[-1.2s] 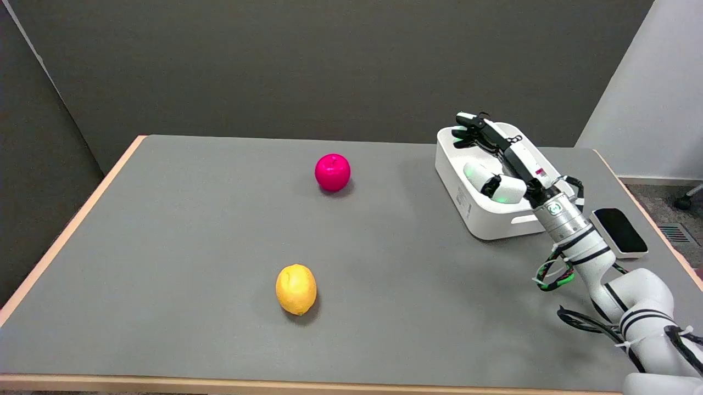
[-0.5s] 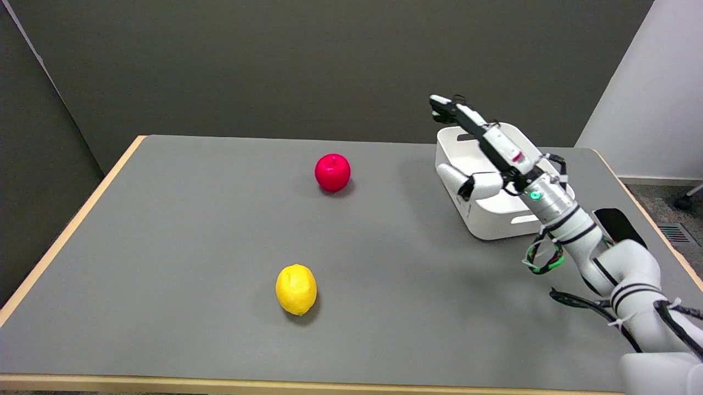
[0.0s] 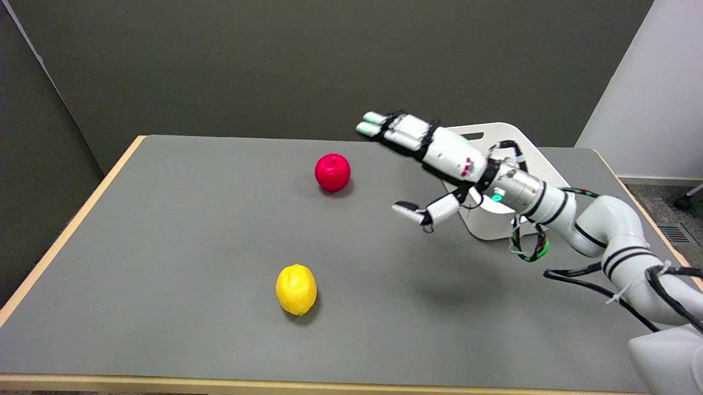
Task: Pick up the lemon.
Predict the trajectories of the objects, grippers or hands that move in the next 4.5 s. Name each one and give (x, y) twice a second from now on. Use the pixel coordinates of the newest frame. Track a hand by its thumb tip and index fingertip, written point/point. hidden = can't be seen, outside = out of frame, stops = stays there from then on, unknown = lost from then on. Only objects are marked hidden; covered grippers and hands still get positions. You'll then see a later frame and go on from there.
white five-fingered robot hand: (395, 206)/(359, 128) (377, 245)/(324, 184) (361, 274)/(297, 231) (349, 294)/(281, 258) (335, 307)/(263, 272) (323, 311)/(250, 277) (314, 309)/(246, 279) (308, 308)/(254, 281) (307, 313)/(270, 281) (312, 312)/(280, 273)

